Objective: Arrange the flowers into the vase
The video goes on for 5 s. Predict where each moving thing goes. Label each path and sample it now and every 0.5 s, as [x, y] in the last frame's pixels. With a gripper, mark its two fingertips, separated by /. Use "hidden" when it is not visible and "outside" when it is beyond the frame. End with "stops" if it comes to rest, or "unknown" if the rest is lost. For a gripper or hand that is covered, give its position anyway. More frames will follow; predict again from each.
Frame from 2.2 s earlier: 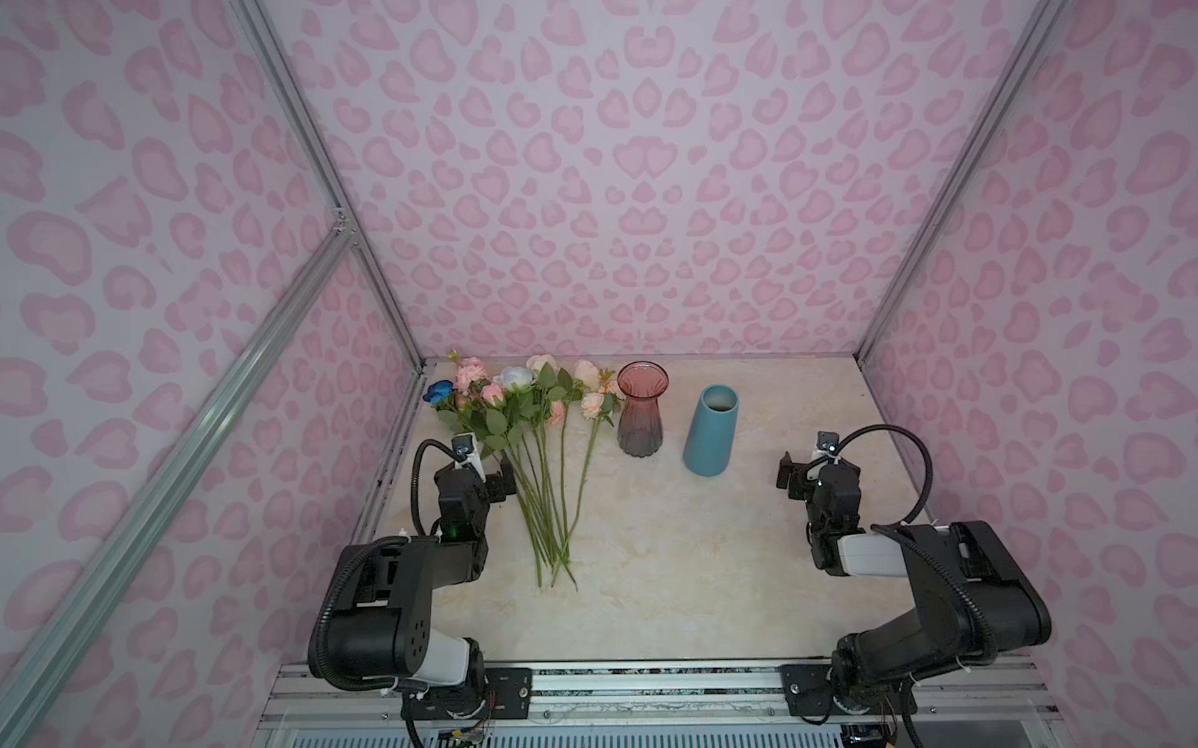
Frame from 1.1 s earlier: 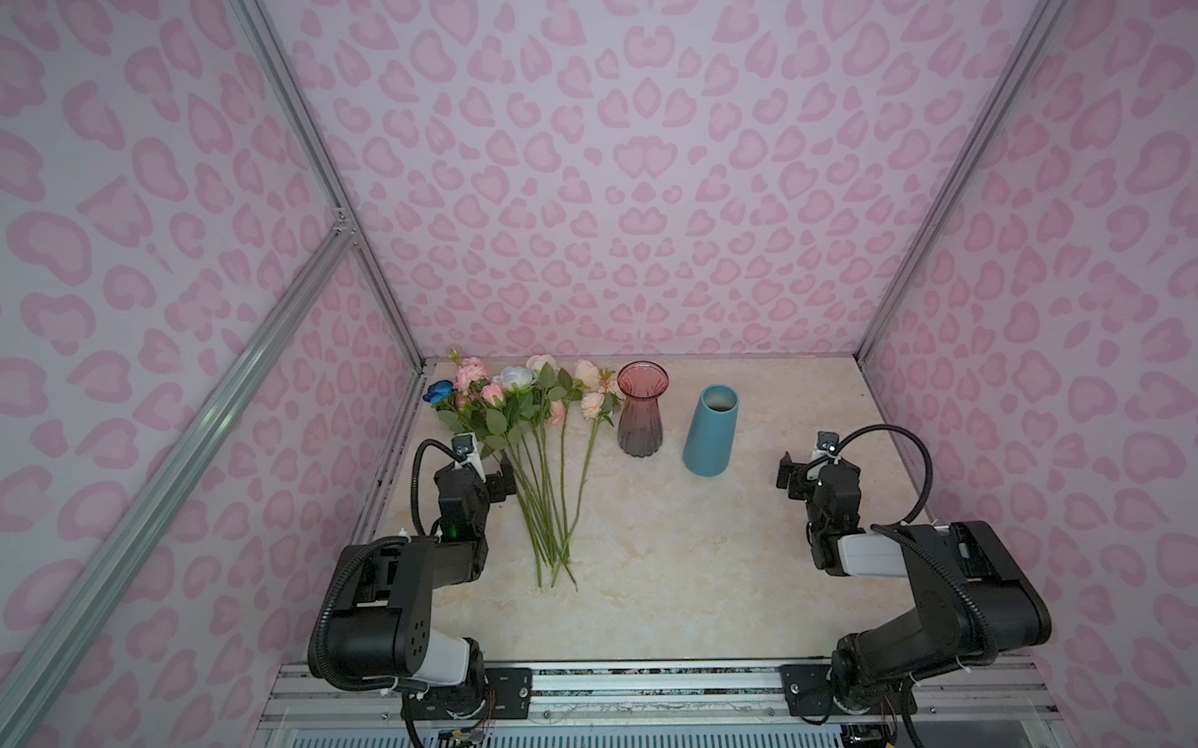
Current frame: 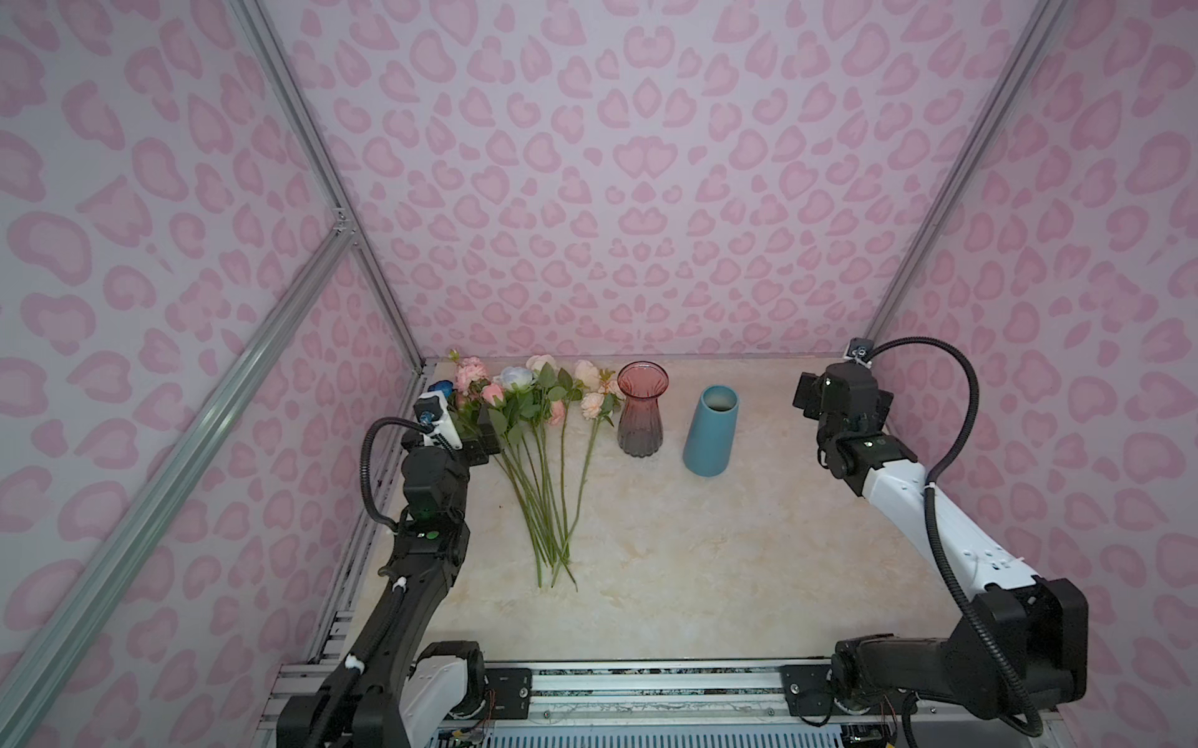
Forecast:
blue ceramic vase: [711, 432] [711, 432] [711, 432] [711, 432] [711, 432] [711, 432] [711, 432] [708, 434] [697, 455] [680, 486] [689, 494]
robot's left gripper: [431, 413]/[484, 405] [439, 432]/[472, 410] [482, 455]/[510, 441] [495, 474]/[523, 462] [500, 483]/[527, 471] stops
robot's right gripper: [816, 376]/[871, 390] [779, 359]/[814, 367] [740, 382]/[763, 384] [726, 384]/[745, 385] [728, 395]/[744, 396] [726, 402]/[738, 402] [733, 402]/[738, 402] [736, 406]/[739, 406] [735, 416]/[738, 416] [703, 449]/[705, 448] [709, 462]/[712, 460]

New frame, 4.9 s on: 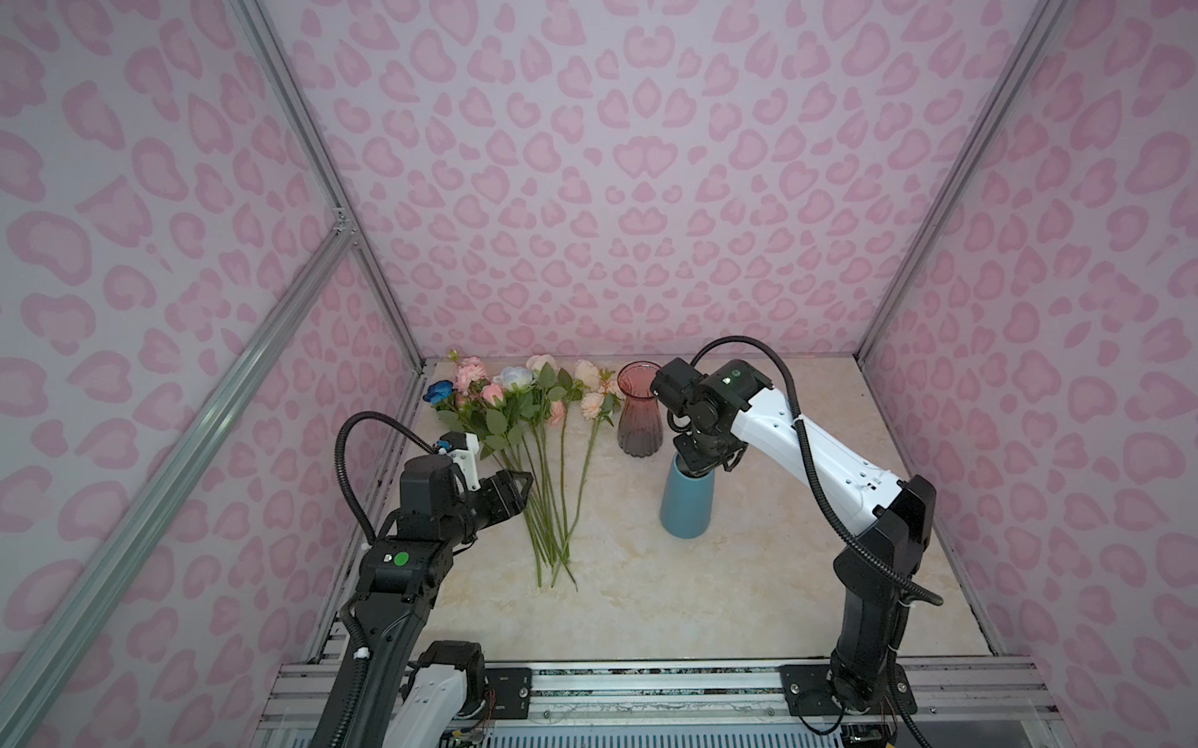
cream rose: [547, 445] [547, 445] [547, 445] [547, 445] [547, 445] [547, 445] [546, 439] [542, 403] [548, 332] [636, 264] [714, 272]
robot's left gripper: [503, 488]/[530, 476] [502, 483]/[530, 471] [511, 473]/[539, 463] [533, 451]/[549, 446] [548, 446]/[552, 446] [537, 435]/[552, 432] [547, 446]/[548, 446] [542, 415]/[544, 415] [547, 375]/[549, 375] [650, 332]/[652, 333] [704, 330]/[706, 331]
robot's right gripper: [707, 460]/[710, 458] [707, 461]/[717, 456] [715, 440]/[730, 434] [735, 449]/[752, 445] [744, 462]/[755, 461] [736, 462]/[747, 461] [735, 461]/[746, 460] [732, 460]/[742, 459] [735, 460]/[754, 459] [749, 449]/[779, 449] [764, 444]/[793, 444]

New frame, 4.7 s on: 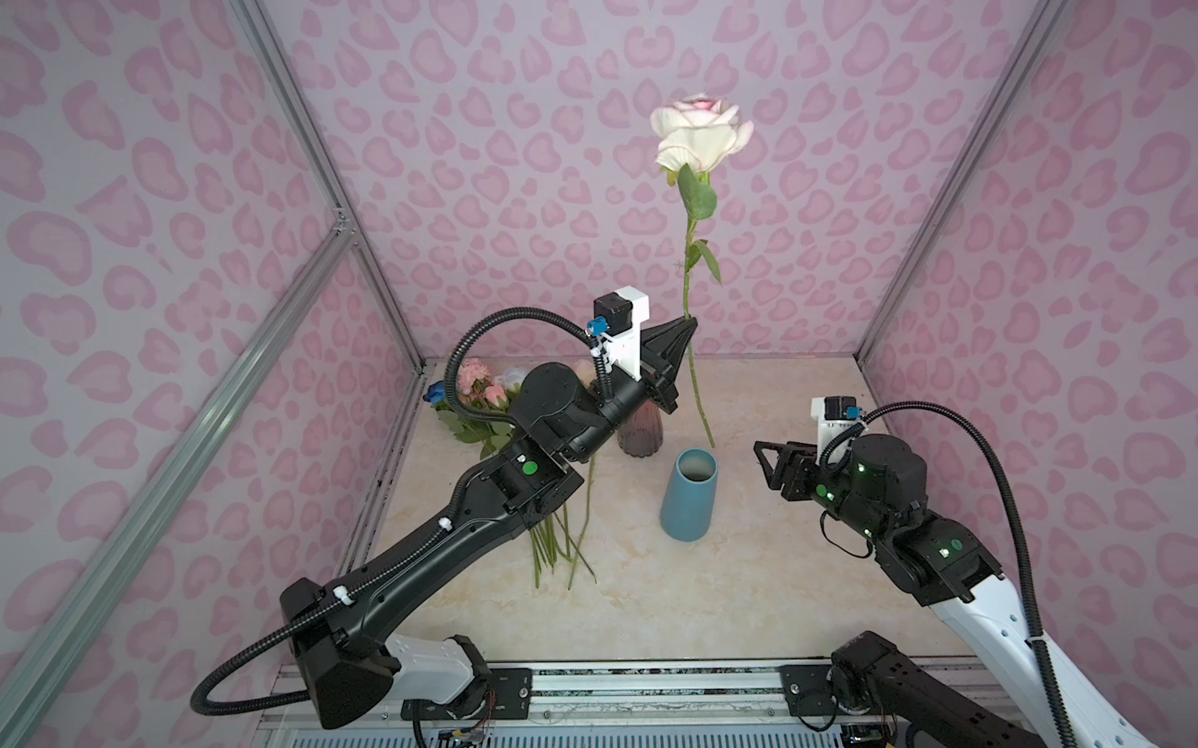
cream rose: [694, 243] [726, 292] [739, 342] [737, 367] [740, 373] stops
pink rose: [530, 464] [530, 464] [530, 464] [530, 464] [530, 464] [530, 464] [530, 466] [531, 469] [539, 440] [556, 364] [633, 279]
robot's left gripper: [692, 319]/[694, 320] [707, 347]/[709, 348] [714, 395]/[717, 397] [710, 412]/[715, 415] [699, 417]/[707, 422] [547, 419]/[563, 416] [529, 455]/[540, 451] [526, 465]/[534, 462] [531, 455]/[532, 454] [555, 392]/[557, 391] [639, 329]/[640, 329]
robot's right gripper: [757, 445]/[786, 445] [765, 448]/[793, 449] [756, 454]/[785, 456] [755, 454]/[784, 456] [755, 455]/[783, 456] [755, 463]/[778, 464] stops

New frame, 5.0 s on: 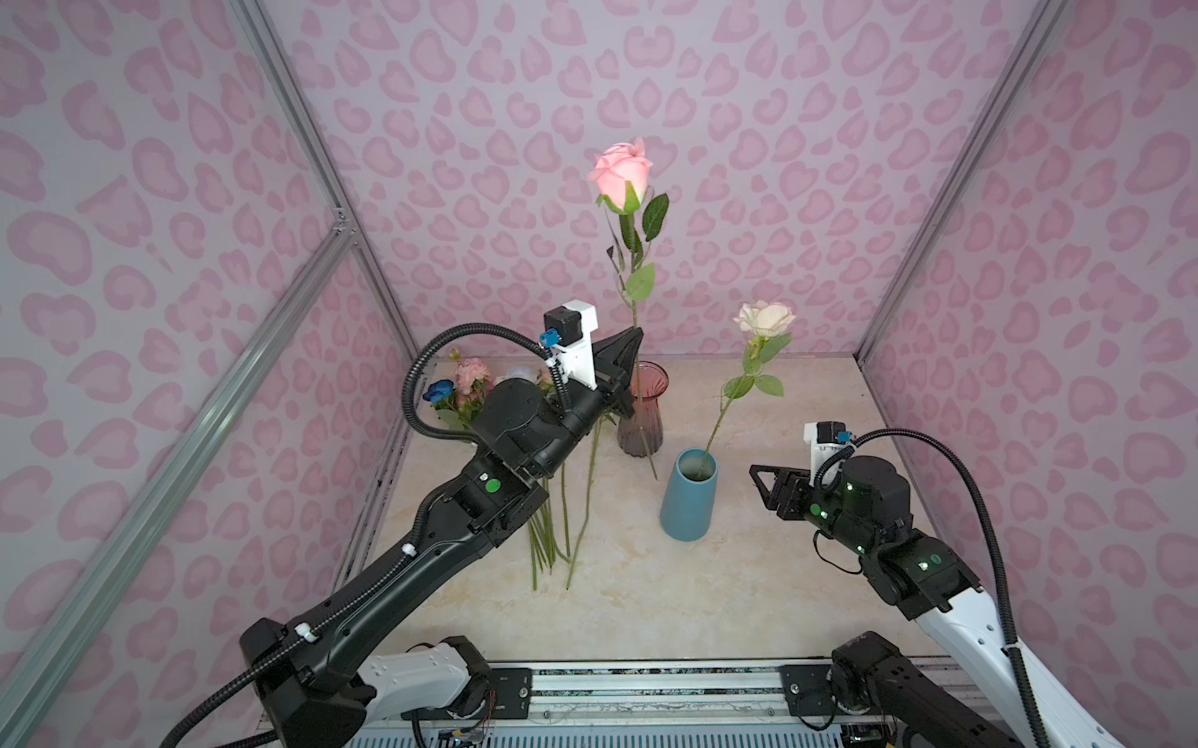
pink rose: [633, 279] [685, 315] [719, 364] [719, 379] stops
pale blue rose: [528, 453] [528, 453] [528, 453] [528, 453] [528, 453] [528, 453] [529, 453] [532, 447] [540, 385] [599, 326] [636, 284]
robot's left gripper: [639, 329]/[640, 329] [692, 330]/[694, 331] [704, 397]/[710, 399] [664, 407]/[676, 411] [546, 446]/[558, 442] [520, 438]/[531, 435] [518, 441]/[524, 439] [524, 434]/[527, 434] [541, 382]/[544, 381] [608, 350]/[610, 351] [652, 293]/[655, 294]
robot's right gripper: [752, 468]/[775, 470] [757, 467]/[780, 470] [754, 474]/[777, 477] [755, 475]/[777, 478] [747, 485]/[765, 487] stops

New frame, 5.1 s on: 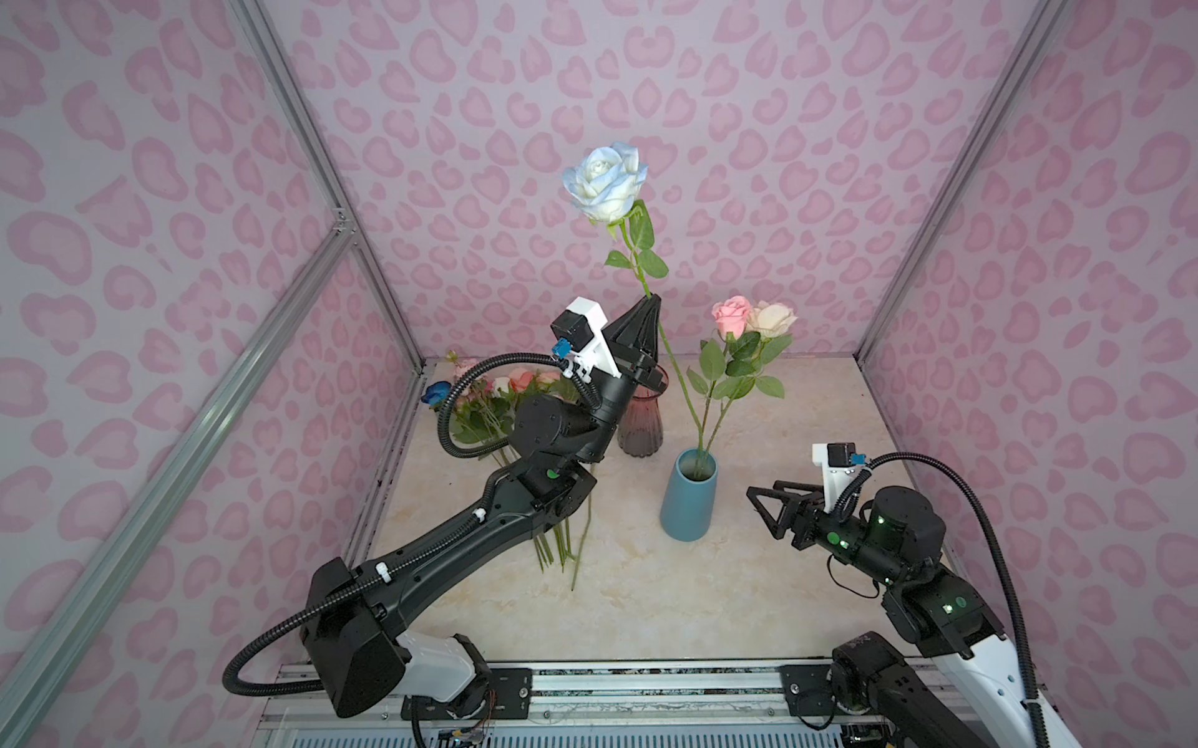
pale blue rose: [642, 275] [665, 353] [663, 399] [646, 402] stops
coral multi-bloom flower stem: [554, 438] [554, 438] [554, 438] [554, 438] [554, 438] [554, 438] [554, 438] [554, 438] [554, 438] [554, 438] [549, 413]
robot's left gripper: [655, 297]/[658, 298] [671, 373]/[674, 374] [676, 395]/[687, 399] [653, 397]/[686, 411] [643, 410]/[692, 434] [633, 440]/[678, 471] [602, 474]/[645, 503] [507, 481]/[526, 474] [534, 448]/[553, 443] [549, 446]/[554, 445] [550, 427]/[551, 426]

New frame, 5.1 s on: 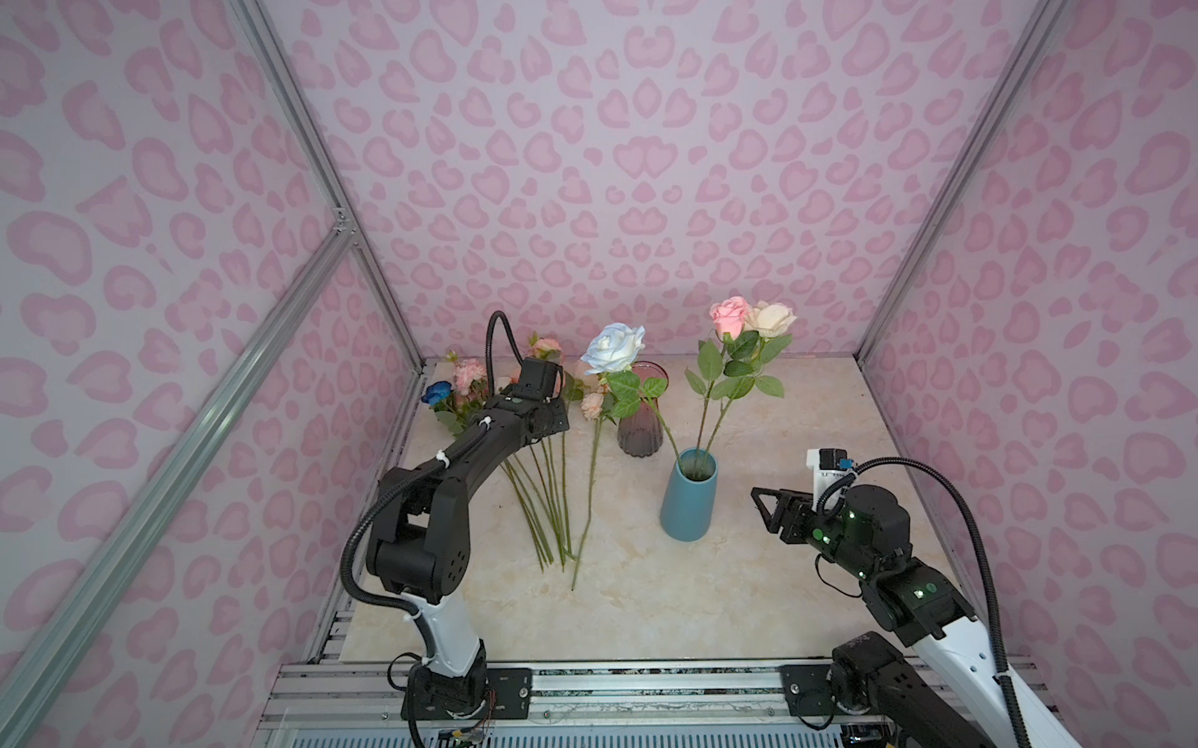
blue ceramic vase: [689, 496] [689, 496] [689, 496] [689, 496] [689, 496] [688, 496] [685, 498] [684, 501] [684, 507] [675, 511] [668, 512]
cream rose: [743, 381] [743, 381] [743, 381] [743, 381] [743, 381] [743, 384] [744, 393] [756, 428] [767, 516] [727, 529] [728, 533]
pink rose: [717, 380] [717, 380] [717, 380] [717, 380] [717, 380] [719, 387] [726, 410] [737, 447] [740, 500] [710, 493] [702, 503]
pale blue rose: [644, 406] [644, 406] [644, 406] [644, 406] [644, 406] [642, 406] [637, 407] [642, 406] [658, 413] [625, 443] [595, 462]
coral multi-bloom flower stem: [548, 410] [497, 361] [482, 312] [680, 275] [752, 271] [754, 301] [752, 333] [755, 367] [758, 387] [733, 392] [721, 426]
robot's left gripper: [548, 418]/[549, 418] [501, 401]/[502, 401] [512, 388]/[514, 389] [666, 363]/[668, 364] [744, 346]/[746, 348] [736, 357]/[738, 358] [723, 356]/[725, 356] [734, 395]/[735, 396] [731, 428]/[732, 428] [707, 431]/[715, 434] [692, 424]/[709, 432]
robot's right gripper: [753, 491]/[777, 493] [758, 484]/[782, 486] [763, 486]/[786, 488] [764, 483]/[786, 485] [764, 480]/[788, 483] [764, 485]/[788, 486] [697, 461]/[716, 471] [706, 445]/[722, 455] [704, 444]/[722, 452] [697, 440]/[717, 447] [690, 434]/[712, 440]

